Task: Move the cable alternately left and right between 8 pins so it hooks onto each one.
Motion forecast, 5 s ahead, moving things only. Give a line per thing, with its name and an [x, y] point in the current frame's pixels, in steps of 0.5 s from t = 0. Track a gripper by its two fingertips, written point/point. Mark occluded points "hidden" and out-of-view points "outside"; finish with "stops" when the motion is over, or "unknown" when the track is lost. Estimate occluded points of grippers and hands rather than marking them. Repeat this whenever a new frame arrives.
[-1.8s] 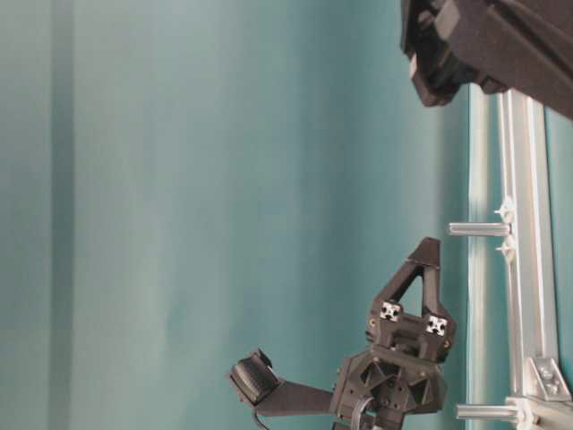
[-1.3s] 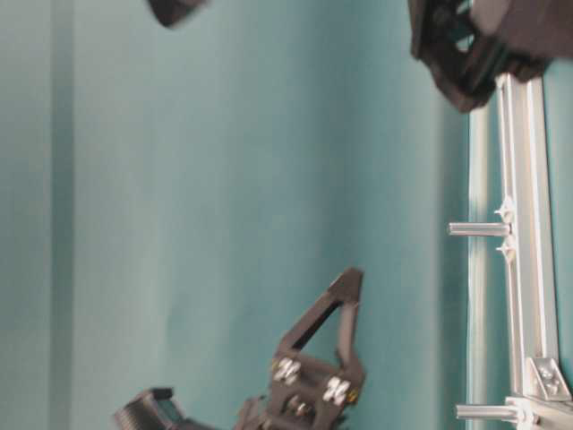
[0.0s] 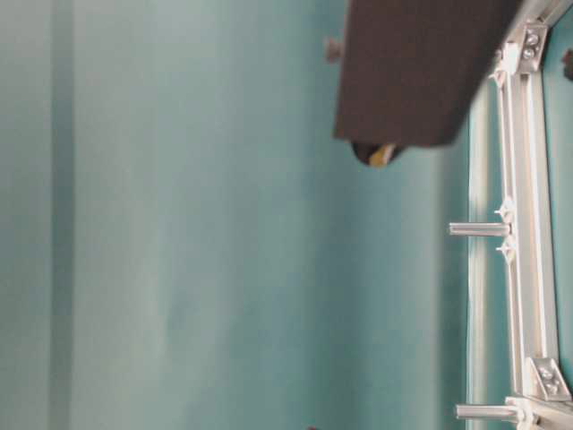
robot's right gripper: outside outside outside outside [537, 194]/[524, 179] outside outside outside outside outside outside

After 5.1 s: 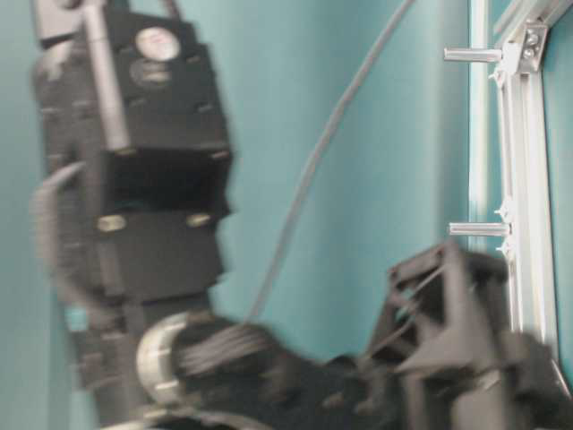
white flat cable: hidden [537, 391] hidden hidden hidden hidden [475, 419] [483, 417] [492, 388] [492, 381] [484, 403]
robot's right gripper: outside [546, 388]/[542, 355] outside/[502, 417] outside outside outside [441, 426]/[442, 405] [465, 417]/[465, 395] [477, 359]/[476, 336] [465, 357]/[464, 334] [466, 368]/[464, 347]

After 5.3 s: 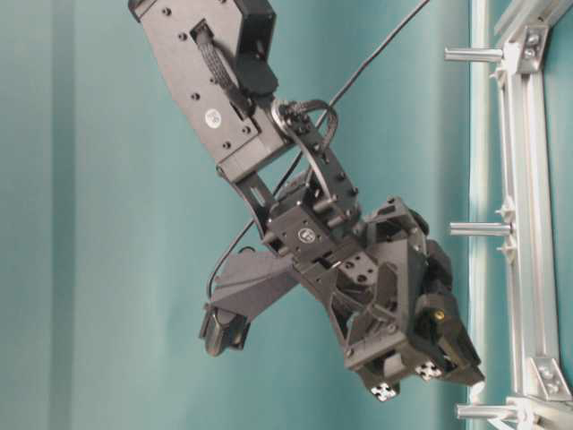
white flat cable: [486, 408] [485, 409] [483, 382] [486, 337] [483, 310] [479, 292] [486, 276] [494, 263] [495, 257] [498, 251] [500, 242]
robot's right gripper: [474, 382]/[471, 361] [480, 379]/[476, 360] [475, 332]/[470, 315] [491, 240]/[484, 225] [474, 182]/[466, 174] [471, 133]/[463, 134] [464, 107]/[457, 107] [454, 92]/[445, 90] [431, 91]/[421, 87] [433, 77]/[423, 71] [464, 43]/[454, 37]

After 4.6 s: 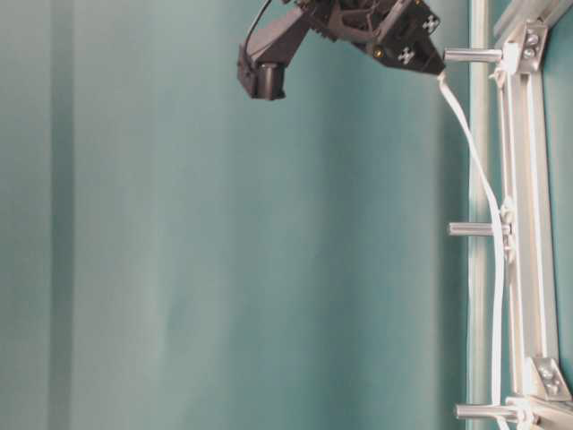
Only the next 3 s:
white flat cable: [499, 249] [500, 240] [500, 237] [500, 233] [500, 230] [499, 216] [499, 218]
robot's right gripper: [439, 70]/[429, 64] [466, 42]/[456, 36] [471, 43]/[463, 36] [489, 21]/[482, 14] [502, 22]/[487, 4] outside outside

